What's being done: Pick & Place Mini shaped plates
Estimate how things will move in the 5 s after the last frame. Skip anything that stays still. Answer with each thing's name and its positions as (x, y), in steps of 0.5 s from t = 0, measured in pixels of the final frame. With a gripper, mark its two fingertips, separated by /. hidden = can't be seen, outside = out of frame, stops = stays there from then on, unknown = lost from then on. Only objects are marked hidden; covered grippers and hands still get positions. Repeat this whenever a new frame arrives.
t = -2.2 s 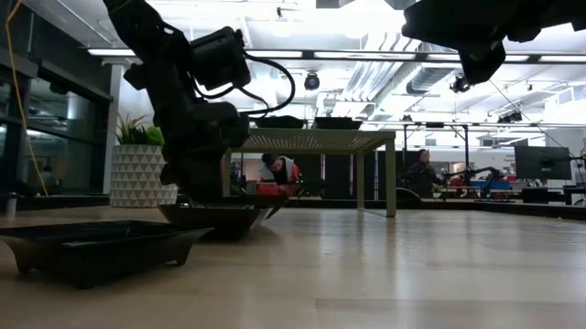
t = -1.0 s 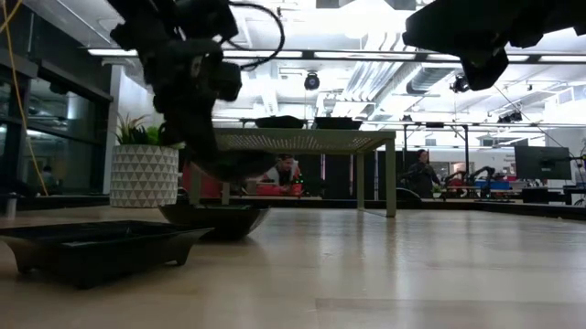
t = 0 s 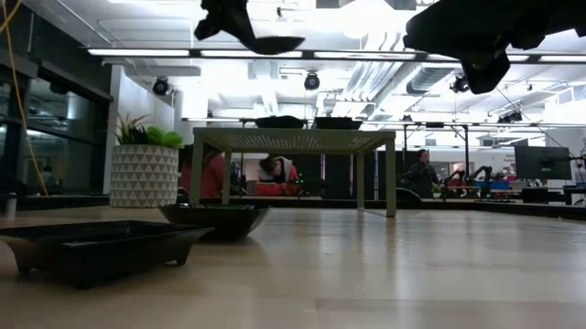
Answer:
small black oval dish: (274, 45) (284, 81) (279, 83) (277, 89) (276, 98) (276, 108) (280, 103) (278, 108) (280, 112) (283, 117) (287, 120)
robot's left gripper: (252, 44)/(252, 44) (260, 83)/(260, 83) (258, 83)/(258, 83) (252, 90)/(252, 90) (260, 91)/(260, 91) (264, 106)/(264, 106) (270, 104)/(270, 104) (267, 107)/(267, 107) (268, 113)/(268, 113) (271, 119)/(271, 119) (275, 114)/(277, 111)
robot's right gripper: (406, 29)/(404, 40) (404, 32)/(403, 43) (403, 35)/(403, 45) (402, 39)/(403, 49) (402, 40)/(403, 50) (402, 41)/(403, 51) stops

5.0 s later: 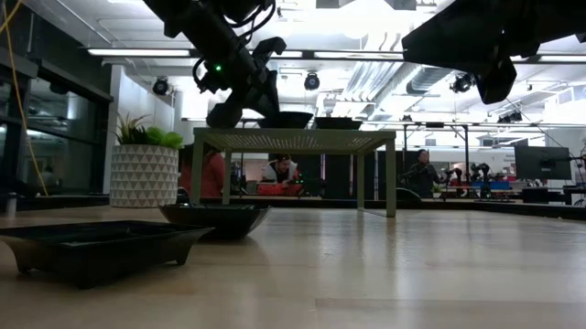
robot's left gripper: (275, 114)/(277, 111) (265, 100)/(268, 95) (256, 99)/(260, 94) (255, 87)/(260, 86) (240, 86)/(242, 86) (203, 71)/(202, 69) (164, 42)/(162, 38) (161, 51)/(158, 48) stops
robot's right gripper: (403, 45)/(404, 55) (404, 47)/(405, 57) (404, 47)/(405, 57) (395, 49)/(396, 58) (324, 68)/(327, 70) (317, 86)/(320, 86) (304, 112)/(307, 113) (301, 111)/(304, 111) (283, 83)/(284, 83) (266, 101)/(267, 99) (262, 104)/(262, 102)

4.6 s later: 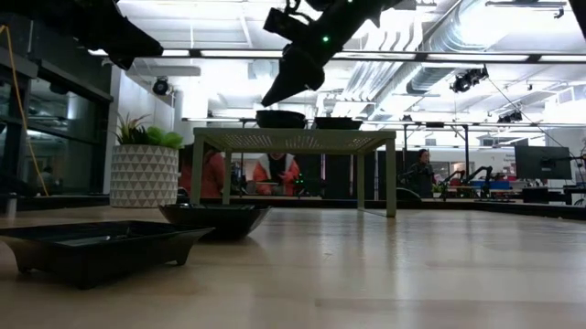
small black oval dish: (280, 119) (280, 119) (280, 119) (280, 119) (280, 119) (277, 112) (272, 101) (269, 98) (278, 107) (279, 108) (282, 112)
robot's right gripper: (263, 104)/(264, 102) (262, 104)/(262, 102) (265, 111)/(267, 108) (263, 113)/(265, 111) (263, 111)/(263, 111) (262, 110)/(262, 110) (259, 90)/(259, 90) (263, 87)/(263, 87) (275, 97)/(275, 97) (278, 99)/(278, 99) (282, 101)/(282, 101)

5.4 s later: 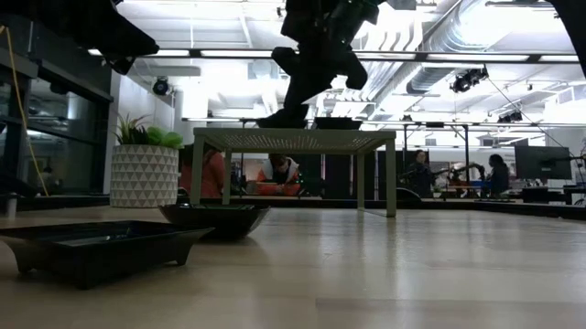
robot's left gripper: (157, 48)/(154, 44) (157, 48)/(154, 44) (157, 48)/(154, 43) (157, 47)/(154, 43) (157, 48)/(154, 43) (157, 48)/(154, 44) (145, 59)/(141, 54) stops
robot's right gripper: (286, 108)/(286, 108) (284, 106)/(284, 106) (284, 107)/(284, 106) (278, 103)/(274, 101) (281, 59)/(280, 59) (275, 24)/(277, 31) (231, 63)/(238, 73) (258, 148)/(269, 153) (269, 157)/(297, 167) (246, 157)/(275, 170) (265, 167)/(292, 176)

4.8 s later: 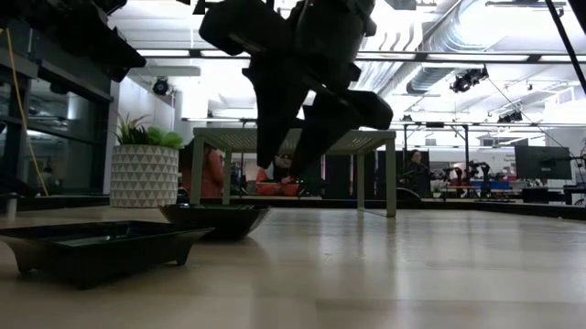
robot's right gripper: (265, 167)/(293, 176) (259, 164)/(286, 174) (262, 203)/(290, 214) (251, 183)/(279, 202) (254, 196)/(283, 213) (247, 209)/(277, 226) (248, 211)/(278, 228) (257, 194)/(278, 208) (257, 206)/(282, 220) (254, 203)/(270, 213) (252, 211)/(265, 219)

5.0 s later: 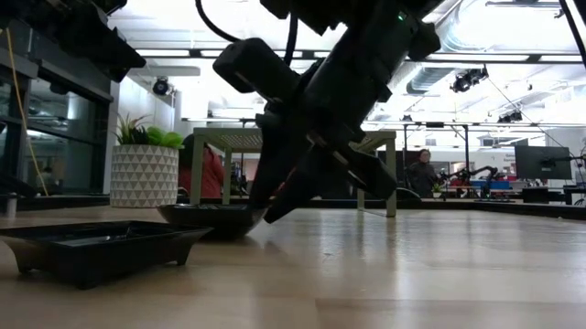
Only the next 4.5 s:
small black oval dish: (213, 221) (223, 224) (223, 186) (224, 131) (255, 81) (278, 77) (282, 92) (283, 100) (283, 103) (282, 110)
robot's right gripper: (252, 211)/(265, 219) (258, 214)/(259, 215) (254, 180)/(254, 180) (253, 135)/(253, 135) (282, 72)/(282, 72) (302, 83)/(302, 83) (304, 94)/(304, 94) (305, 101)/(305, 101) (303, 101)/(303, 101) (304, 114)/(304, 114)

